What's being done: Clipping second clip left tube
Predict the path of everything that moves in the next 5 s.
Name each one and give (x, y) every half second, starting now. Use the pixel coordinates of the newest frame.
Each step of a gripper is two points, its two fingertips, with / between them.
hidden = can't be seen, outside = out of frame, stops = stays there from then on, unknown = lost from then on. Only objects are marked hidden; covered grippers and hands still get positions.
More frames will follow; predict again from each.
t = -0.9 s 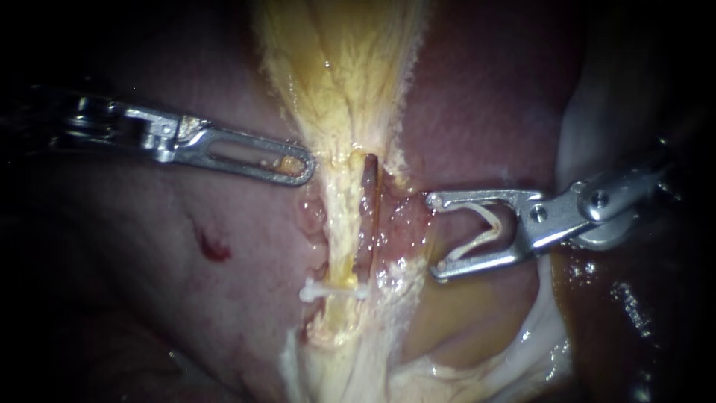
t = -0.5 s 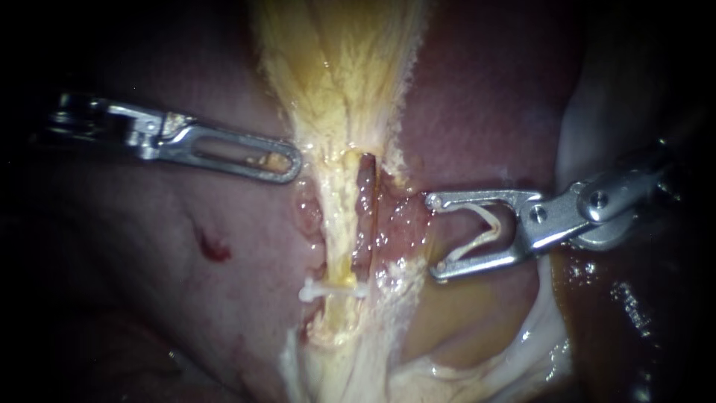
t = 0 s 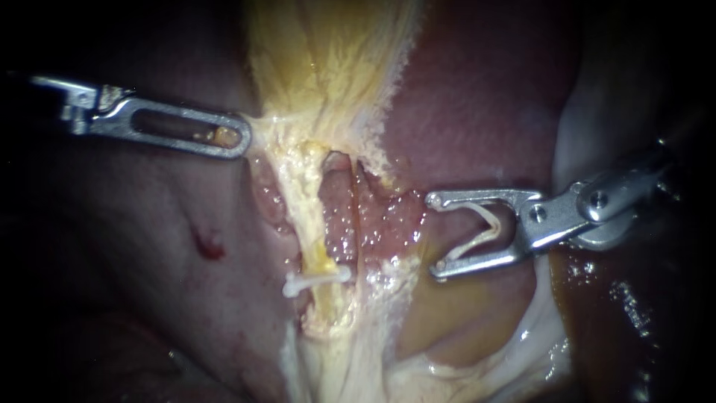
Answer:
white surgical clip: (467, 235) (432, 242) (388, 260) (371, 266) (359, 271) (339, 281) (321, 292) (317, 305) (312, 317) stops
white surgical clip: (317, 281) (319, 283) (320, 284) (321, 285) (317, 288) (311, 293) (305, 298) (305, 306) (304, 315) (308, 317) (311, 316)
pale yellow tube: (312, 236) (314, 238) (317, 239) (318, 240) (315, 243) (308, 246) (303, 249) (305, 254) (307, 258) stops
left gripper: (251, 135)/(247, 140) (255, 141)/(252, 146) (257, 143)/(254, 148) (260, 146)/(256, 151) (263, 148)/(260, 153) (268, 149)/(265, 153) (272, 149)/(269, 153) stops
right gripper: (427, 199)/(432, 271) (393, 209)/(396, 282) (350, 230)/(353, 299) (335, 238)/(337, 302) (323, 244)/(328, 306) (300, 255)/(311, 317) (281, 267)/(296, 329) (275, 279)/(290, 342) (270, 291)/(284, 356) (271, 296)/(284, 357) (270, 305)/(275, 336)

